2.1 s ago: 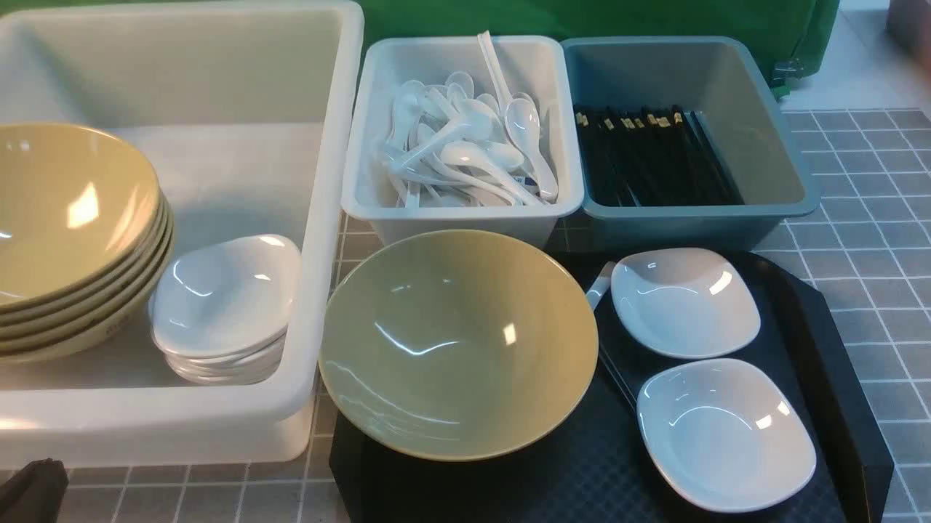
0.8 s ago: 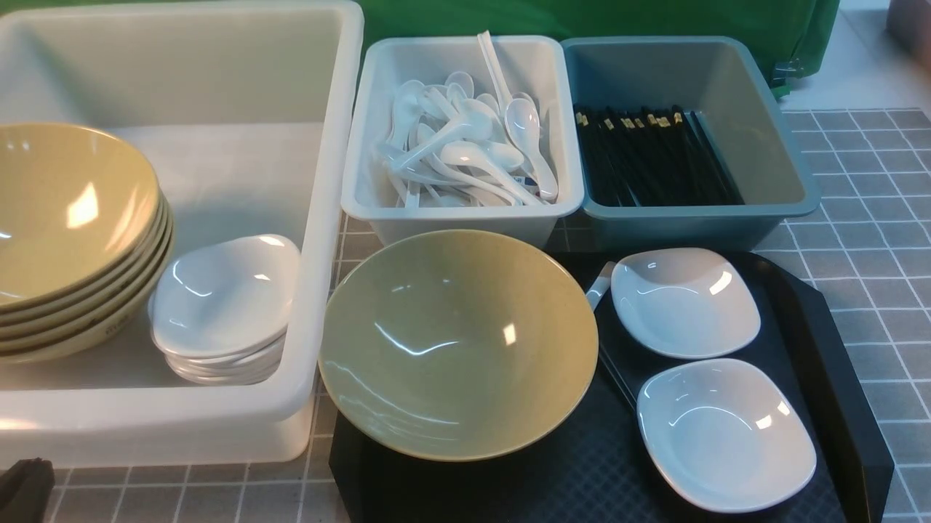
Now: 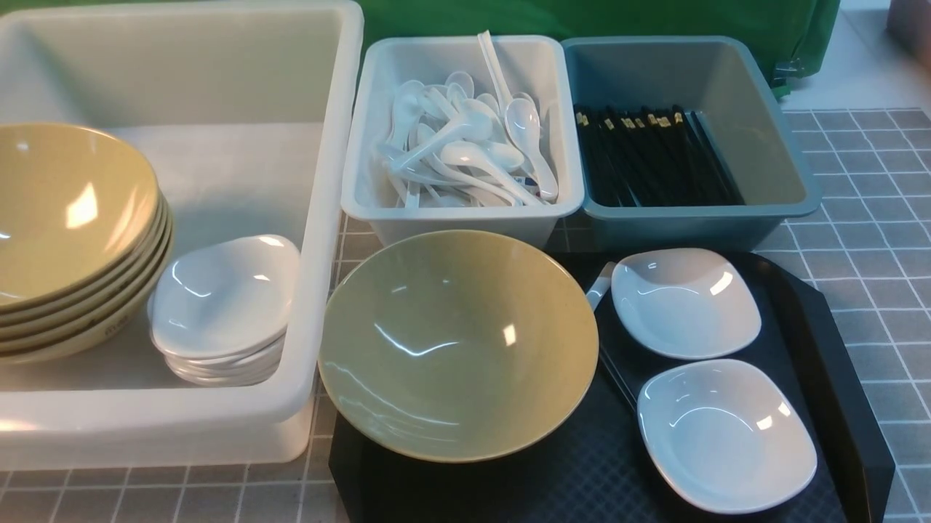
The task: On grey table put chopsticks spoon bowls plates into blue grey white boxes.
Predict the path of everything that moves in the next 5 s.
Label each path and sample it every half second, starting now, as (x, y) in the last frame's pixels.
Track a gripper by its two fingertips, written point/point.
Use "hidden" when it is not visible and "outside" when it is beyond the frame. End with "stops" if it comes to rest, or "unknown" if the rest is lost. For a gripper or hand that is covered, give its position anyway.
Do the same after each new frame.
large yellow bowl: (458, 344) (458, 344) (458, 344) (480, 354) (502, 365) (524, 375) (315, 171) (151, 120) (25, 202) stops
white soup spoon: (583, 308) (583, 308) (583, 308) hidden hidden hidden (602, 320) stops
robot's left gripper: outside outside (438, 279)/(438, 279) (598, 398)/(599, 398) (445, 252)/(480, 275) (434, 316)/(460, 333) (387, 146)/(389, 147) outside outside outside/(3, 73) outside
robot's right gripper: outside outside outside outside outside outside outside outside (926, 419)/outside (823, 439)/(875, 430) (756, 431)/(788, 429)

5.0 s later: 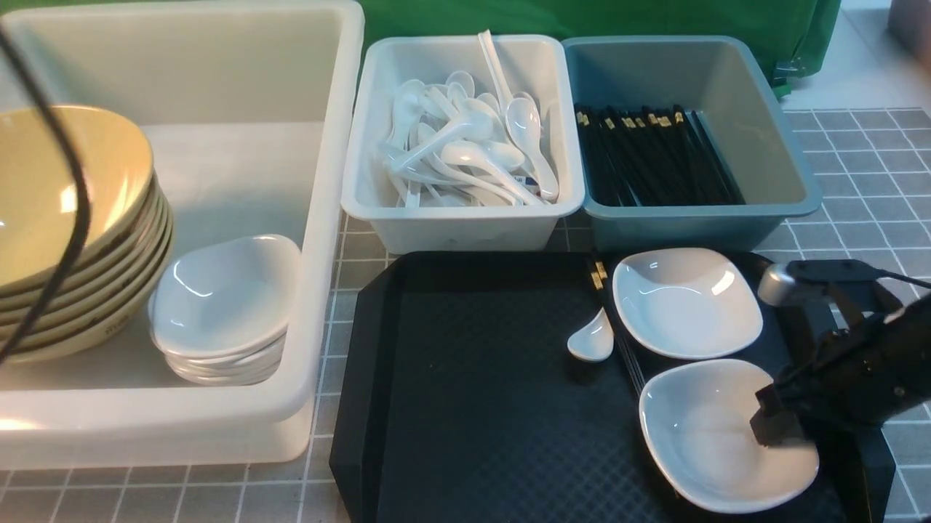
small white dish: (727, 434) (595, 218) (212, 237) (223, 296) stops
small white dish: (687, 302) (687, 302) (687, 302) (687, 302) (676, 306) (548, 271) (271, 173) (223, 290) stops
pair of black chopsticks: (636, 376) (628, 379) (628, 379) (628, 379) (626, 378) (621, 379) (618, 385) (618, 385) (618, 385) (628, 360) (666, 244)
robot's right gripper: (756, 431)/(788, 429) (630, 188)/(636, 187) (257, 198)/(274, 194) (558, 197)/(602, 179) (726, 296)/(773, 300) (712, 294)/(718, 294) (340, 162)/(347, 161) (307, 208)/(354, 197) (610, 367)/(654, 341) (602, 373)/(617, 364) (636, 171)/(650, 161)

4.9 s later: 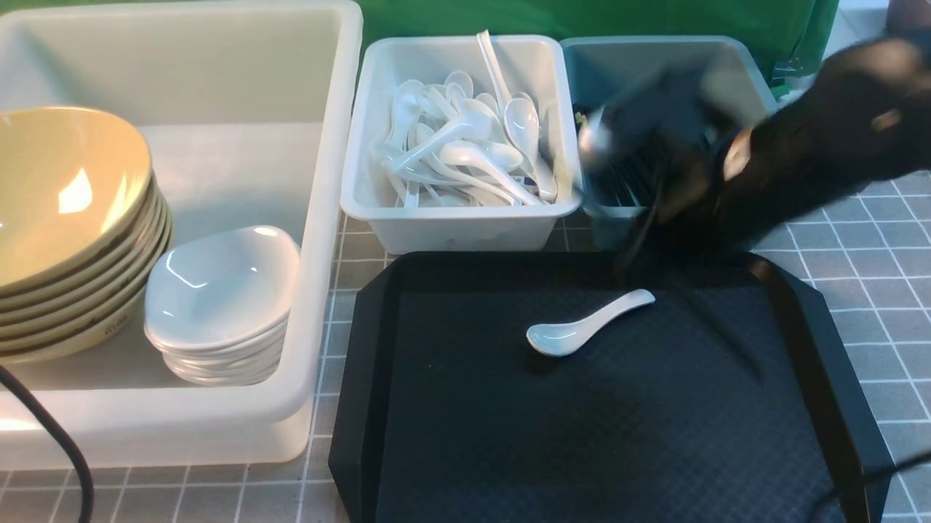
pair of black chopsticks: (669, 259) (652, 188) (644, 160) stops
white soup spoon: (589, 324) (589, 324) hidden hidden (555, 126) (492, 99) stops
robot's right gripper: (629, 266)/(642, 256) (635, 95)/(672, 84) (546, 358)/(575, 317) (540, 343)/(548, 335) (443, 30)/(451, 23) (437, 33)/(474, 1) (774, 6)/(779, 1) (831, 465)/(834, 461) outside outside outside

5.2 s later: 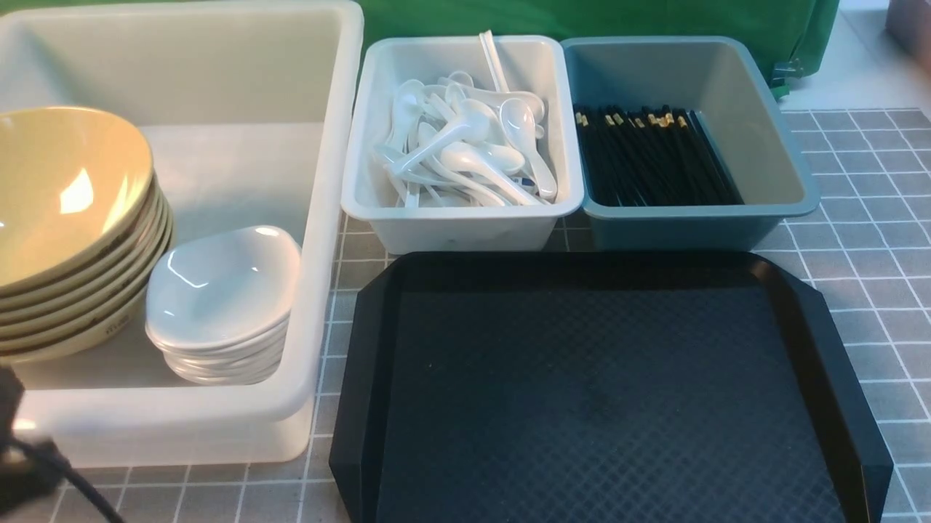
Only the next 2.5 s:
robot's left gripper: outside (30, 470)/(30, 470) (49, 469)/(49, 469) stops

